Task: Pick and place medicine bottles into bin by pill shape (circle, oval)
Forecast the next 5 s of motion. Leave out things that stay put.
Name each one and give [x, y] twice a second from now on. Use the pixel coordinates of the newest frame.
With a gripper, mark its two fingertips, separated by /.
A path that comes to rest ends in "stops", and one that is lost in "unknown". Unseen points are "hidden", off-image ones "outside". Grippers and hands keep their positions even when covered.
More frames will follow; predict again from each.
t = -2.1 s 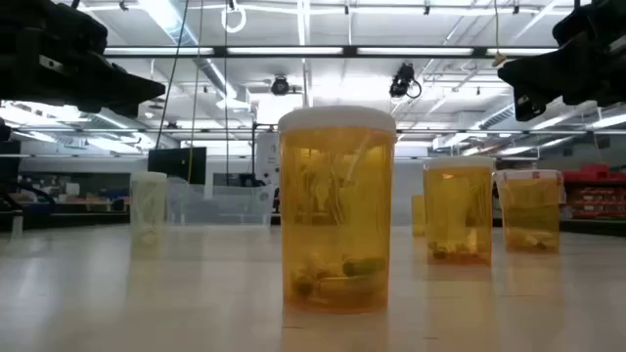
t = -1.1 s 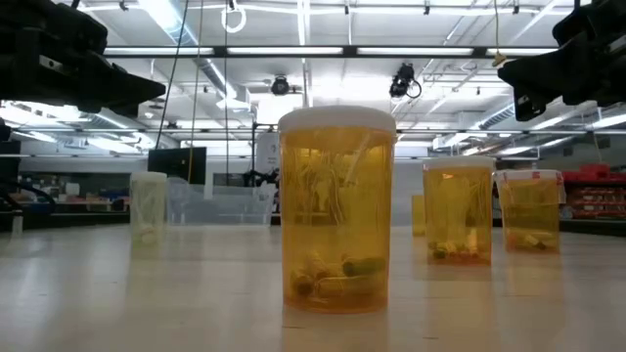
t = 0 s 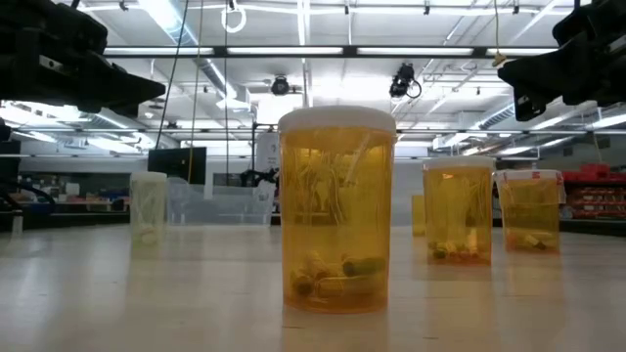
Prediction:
robot's right gripper: [502, 72]/[496, 77] [496, 69]/[491, 72] [500, 24]/[495, 30] [499, 19]/[495, 24] [472, 59]/[471, 64] [431, 92]/[432, 95] [402, 120]/[404, 123] [406, 143]/[414, 146] [391, 148]/[406, 152] [391, 171]/[408, 173] [400, 185]/[416, 185]

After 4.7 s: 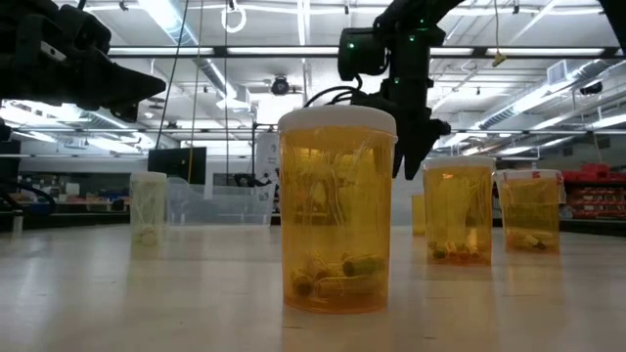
small yellow pill bottle: [423, 214] [423, 214] [423, 214] [423, 214] [411, 203] [391, 185] hidden hidden hidden hidden hidden
robot's right gripper: [393, 177]/[409, 179] [400, 185]/[416, 185] [400, 186]/[416, 186] [414, 211]/[430, 210] [417, 211]/[427, 210] [392, 189]/[402, 190] [382, 159]/[391, 160] [417, 183]/[426, 182] [438, 198]/[447, 196] [438, 203]/[447, 201] [436, 203]/[449, 200]

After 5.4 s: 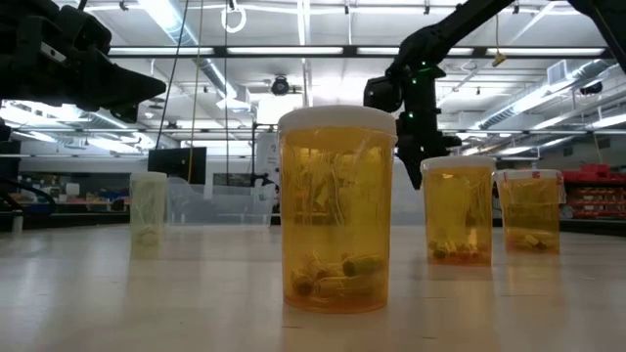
small clear pill bottle: hidden hidden hidden hidden hidden hidden [416, 198] [406, 185] [395, 169] [403, 177] [411, 185]
robot's right gripper: [417, 188]/[430, 186] [387, 167]/[400, 168] [388, 164]/[399, 166] [415, 181]/[427, 183] [431, 204]/[444, 203] [438, 218]/[447, 217] [426, 208]/[433, 209] [400, 176]/[407, 177] [396, 167]/[403, 168] [400, 171]/[406, 171] [407, 185]/[413, 185]

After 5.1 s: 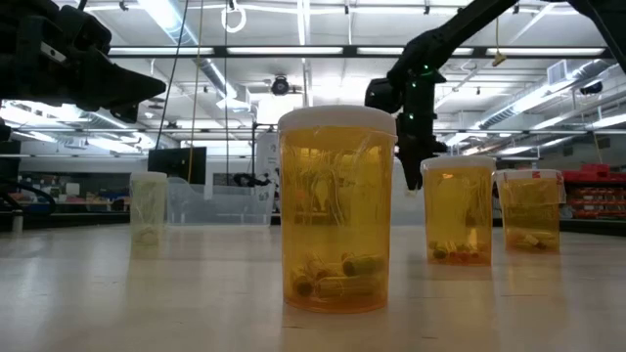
small clear pill bottle: [412, 186] [421, 191] [424, 198] hidden hidden hidden hidden hidden hidden hidden hidden
robot's right gripper: [411, 188]/[417, 188] [426, 202]/[432, 202] [426, 202]/[433, 202] [422, 202]/[430, 201] [400, 186]/[411, 186] [350, 157]/[360, 162] [312, 163]/[322, 168] [305, 162]/[312, 166] [325, 181]/[328, 185] [344, 218]/[344, 216] [345, 220]/[346, 219]

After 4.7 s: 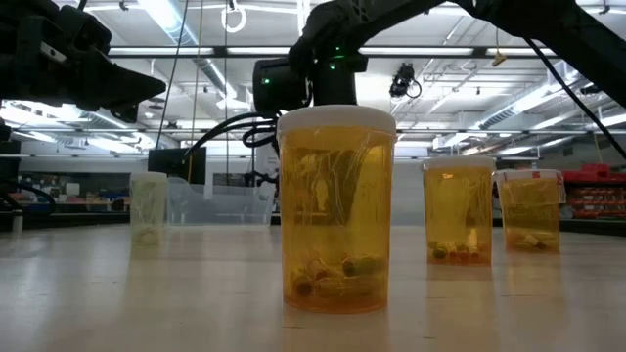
robot's right gripper: [345, 220]/[345, 219] [346, 220]/[347, 219] [349, 207]/[350, 206] [363, 182]/[363, 181] [374, 174]/[376, 172] [383, 186]/[386, 184] [388, 212]/[391, 211] [387, 213]/[393, 210] [386, 199]/[392, 196] [361, 168]/[368, 166] [333, 151]/[337, 152]

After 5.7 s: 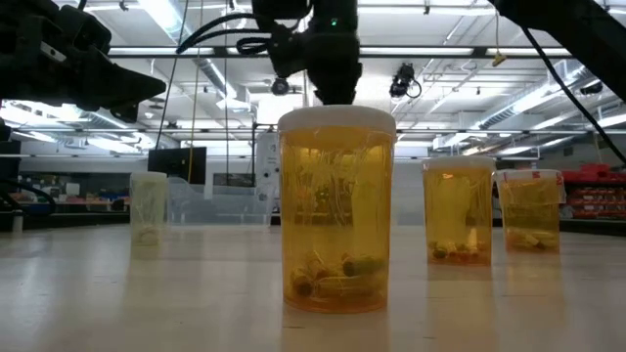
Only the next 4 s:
amber bottle with red-marked cap: [530, 211] [530, 211] [530, 211] [530, 211] [521, 211] [475, 211] [430, 211] [399, 211] [377, 210]
robot's right gripper: [336, 133]/[336, 137] [371, 102]/[370, 111] [492, 91]/[491, 98] [615, 153]/[606, 154] [591, 212]/[580, 205] [511, 209]/[509, 205] [451, 223]/[453, 222] [392, 218]/[398, 220] [419, 226]/[421, 230]

